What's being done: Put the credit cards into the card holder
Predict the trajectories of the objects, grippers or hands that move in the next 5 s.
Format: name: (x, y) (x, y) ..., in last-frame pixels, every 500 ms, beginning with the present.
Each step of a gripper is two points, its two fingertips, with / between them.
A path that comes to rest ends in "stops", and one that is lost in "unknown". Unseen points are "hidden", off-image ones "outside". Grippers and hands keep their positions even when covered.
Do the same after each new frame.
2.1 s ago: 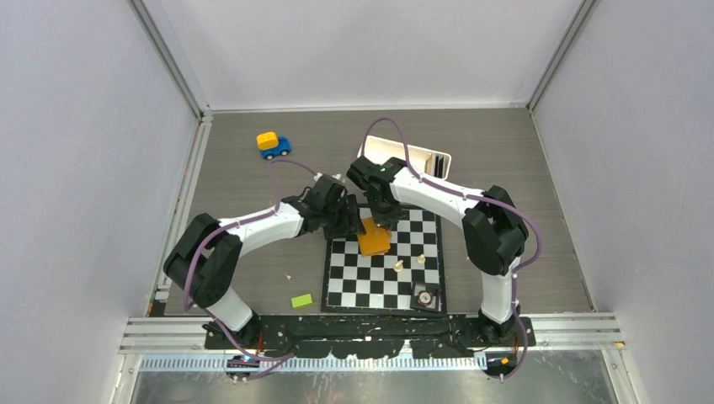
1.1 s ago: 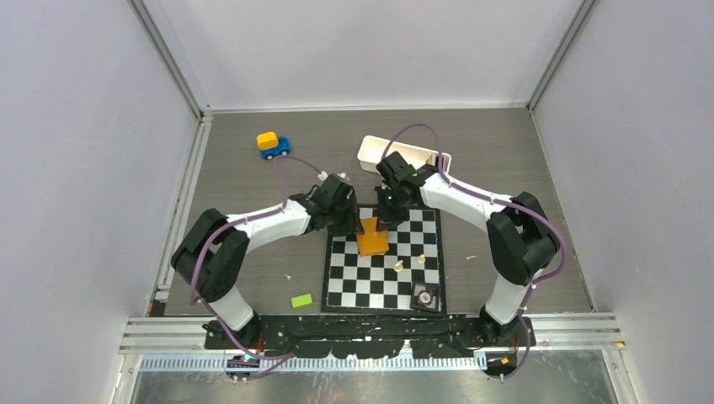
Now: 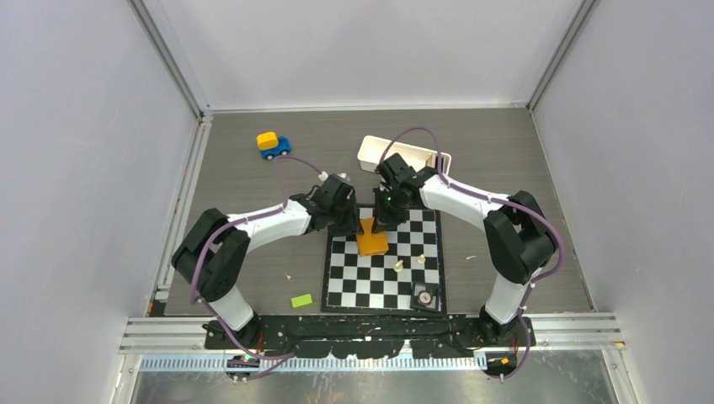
robot's right gripper: (374, 231)/(374, 231) (374, 231)/(374, 231) (374, 232)/(374, 232) (373, 236)/(373, 236) (373, 235)/(374, 235) (380, 223)/(389, 224) (377, 230)/(383, 230) (376, 232)/(385, 231) (381, 228)/(384, 228) (390, 228)/(390, 228) (394, 227)/(394, 227)

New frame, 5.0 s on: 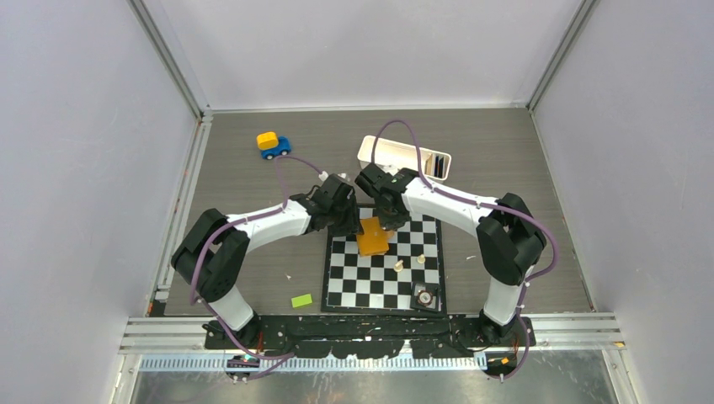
orange card holder: (373, 237) (373, 237) (372, 237) (371, 237) (371, 237) (371, 237) (371, 237) (369, 237) (362, 238) (356, 240) (345, 238)
robot's left gripper: (353, 233)/(362, 231) (354, 233)/(362, 231) (354, 233)/(362, 232) (354, 233)/(362, 232) (354, 233)/(362, 232) (354, 233)/(362, 232) (354, 233)/(362, 232) (347, 232)/(362, 230) (324, 214)/(348, 209) (312, 230)/(335, 222) (319, 241)/(337, 232)
robot's right gripper: (394, 227)/(394, 227) (389, 229)/(389, 229) (377, 230)/(377, 230) (376, 232)/(376, 232) (375, 233)/(375, 233) (375, 234)/(375, 234) (372, 234)/(372, 234) (371, 233)/(373, 233) (378, 215)/(395, 217) (368, 238)/(376, 239) (344, 239)/(346, 239)

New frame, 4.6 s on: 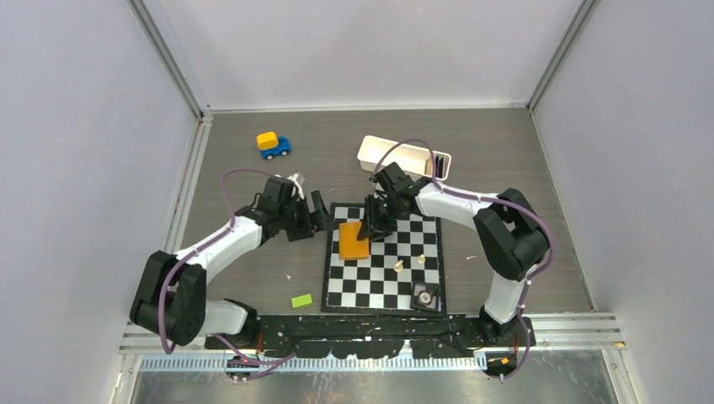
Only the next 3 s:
orange card holder: (354, 240) (341, 237) (328, 233) (316, 230) (310, 231) stops
robot's left gripper: (314, 234)/(335, 226) (318, 240)/(330, 234) (317, 233)/(320, 231) (294, 235)/(297, 232) (268, 225)/(292, 212) (236, 191)/(270, 182) (223, 204)/(259, 197)
robot's right gripper: (360, 239)/(365, 240) (342, 238)/(345, 238) (344, 227)/(356, 228) (375, 207)/(388, 209) (411, 198)/(430, 202) (465, 173)/(495, 182) (472, 177)/(503, 187)

